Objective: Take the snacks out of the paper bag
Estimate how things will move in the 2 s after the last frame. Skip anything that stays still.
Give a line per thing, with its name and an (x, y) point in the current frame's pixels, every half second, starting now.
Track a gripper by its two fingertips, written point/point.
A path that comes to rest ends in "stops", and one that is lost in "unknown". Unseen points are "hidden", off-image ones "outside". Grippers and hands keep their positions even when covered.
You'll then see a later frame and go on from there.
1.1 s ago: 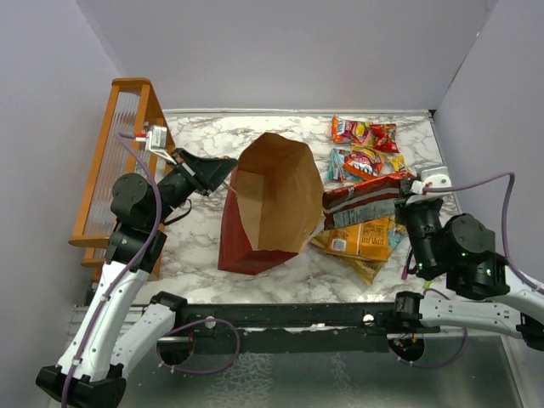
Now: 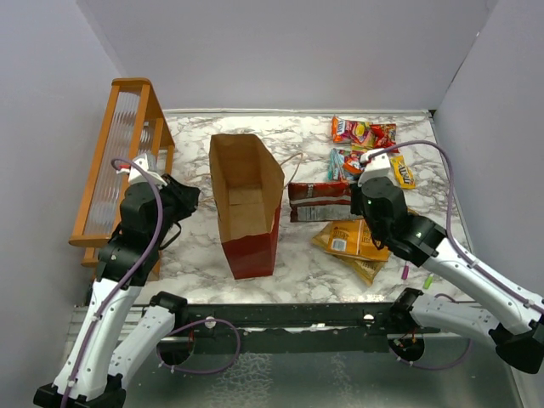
large red chip bag: (324, 201) (347, 202) (361, 203) (371, 205) (371, 205)
robot's left gripper: (195, 189)/(197, 189) (181, 183)/(204, 176) (168, 175)/(195, 170) (166, 176)/(194, 171) (122, 153)/(155, 150)
robot's right gripper: (354, 186)/(355, 186) (382, 201)/(384, 201) (381, 204)/(393, 210) (392, 150)/(421, 165) (440, 129)/(472, 131)

